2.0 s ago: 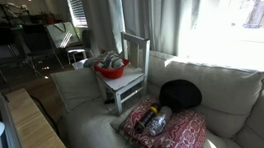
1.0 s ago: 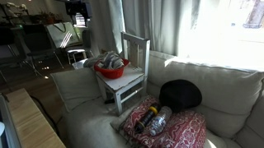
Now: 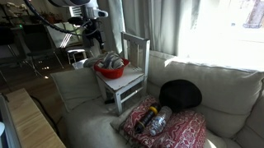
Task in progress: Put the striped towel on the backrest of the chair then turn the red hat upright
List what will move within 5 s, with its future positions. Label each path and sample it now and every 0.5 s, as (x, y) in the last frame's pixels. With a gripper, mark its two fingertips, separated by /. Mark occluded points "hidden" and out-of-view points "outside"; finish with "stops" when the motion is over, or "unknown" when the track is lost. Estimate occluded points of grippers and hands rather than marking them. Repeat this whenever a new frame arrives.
striped towel: (111, 62) (111, 62) (111, 62) (111, 62) (111, 63) (111, 62) (109, 58) (110, 51) (113, 42) (116, 29) (123, 24)
gripper: (102, 49)/(93, 46) (105, 54)/(97, 51) (113, 55)/(104, 52) (115, 57)/(107, 54) (113, 58)/(109, 56) (110, 56)/(110, 56) (107, 47)/(106, 47) (109, 37)/(108, 37) (110, 23)/(110, 23) (113, 8)/(113, 8) (120, 1)/(119, 1)

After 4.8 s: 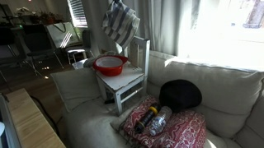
striped towel: (121, 24) (126, 24) (132, 32) (133, 41) (133, 47) stops
gripper: (117, 3)/(117, 3) (123, 4)/(123, 5) (130, 15)/(130, 15) (130, 28)/(130, 28) (131, 33)/(128, 33) (131, 28)/(123, 29) (123, 30)/(113, 28) (109, 37)/(98, 33) (110, 47)/(99, 41) (107, 58)/(97, 50) (108, 66)/(100, 57)

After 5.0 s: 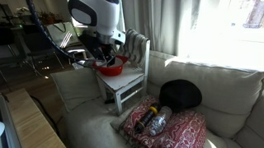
red hat: (110, 66) (110, 66) (109, 66) (107, 66) (107, 66) (111, 63) (115, 59) (116, 57) (111, 58) (110, 61) (108, 64)
gripper: (108, 66)/(100, 57) (112, 74)/(105, 64) (112, 74)/(110, 69) (112, 70)/(112, 69) (110, 63)/(110, 63) (110, 57)/(110, 57) (115, 57)/(114, 57) (117, 46)/(117, 46) (109, 49)/(109, 49) (109, 52)/(108, 52) (106, 55)/(106, 55)

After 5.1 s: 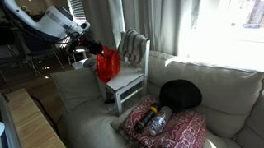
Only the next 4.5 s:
red hat: (108, 65) (106, 66) (103, 66) (103, 66) (107, 71) (111, 75) stops
gripper: (105, 57)/(105, 57) (102, 59)/(102, 59) (99, 61)/(98, 61) (99, 61)/(98, 61) (99, 60)/(92, 60) (99, 59)/(90, 59) (101, 53)/(91, 52) (105, 48)/(94, 46) (105, 40)/(92, 37) (103, 23)/(88, 19)

